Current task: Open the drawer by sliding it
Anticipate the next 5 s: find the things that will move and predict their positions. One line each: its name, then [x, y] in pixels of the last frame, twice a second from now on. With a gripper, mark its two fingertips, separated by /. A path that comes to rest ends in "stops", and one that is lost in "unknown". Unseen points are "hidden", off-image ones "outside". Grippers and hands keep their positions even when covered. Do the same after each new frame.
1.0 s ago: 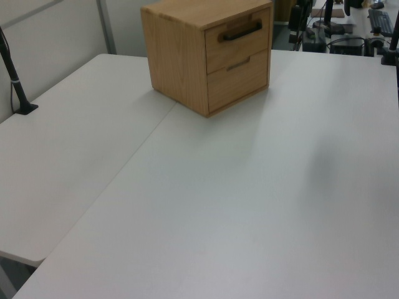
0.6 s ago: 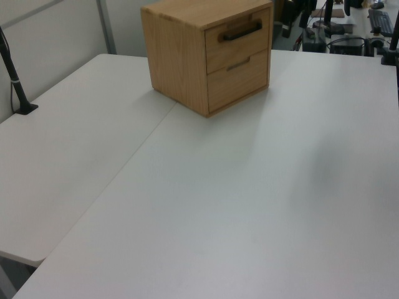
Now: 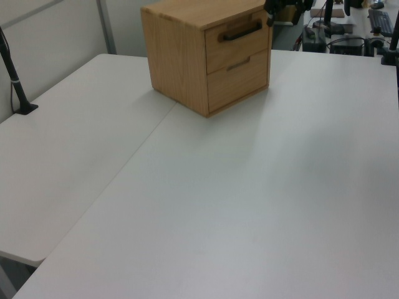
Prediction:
wooden drawer with black handle: [218, 32] [218, 32] [218, 32] [218, 32] [218, 32] [218, 32] [221, 34] [237, 39] [253, 45] [266, 50] [269, 51]
gripper: [292, 24]/[269, 25] [273, 26]/[260, 20] [257, 34]/[250, 27] [253, 32]/[246, 24] [250, 38]/[244, 30] [247, 37]/[243, 32] [250, 37]/[246, 33] [270, 43]/[266, 40] [292, 49]/[287, 47] [308, 54]/[302, 52] [320, 38]/[294, 30]

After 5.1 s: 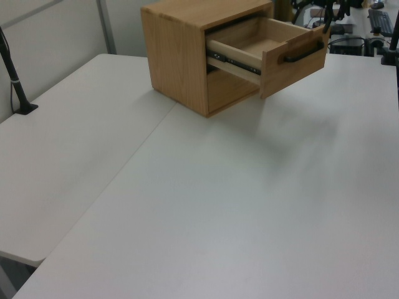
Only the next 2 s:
gripper: [322, 33]/[294, 24] [324, 21]/[297, 14] [311, 38]/[294, 44] [291, 47]/[280, 59] [287, 39]/[280, 51]

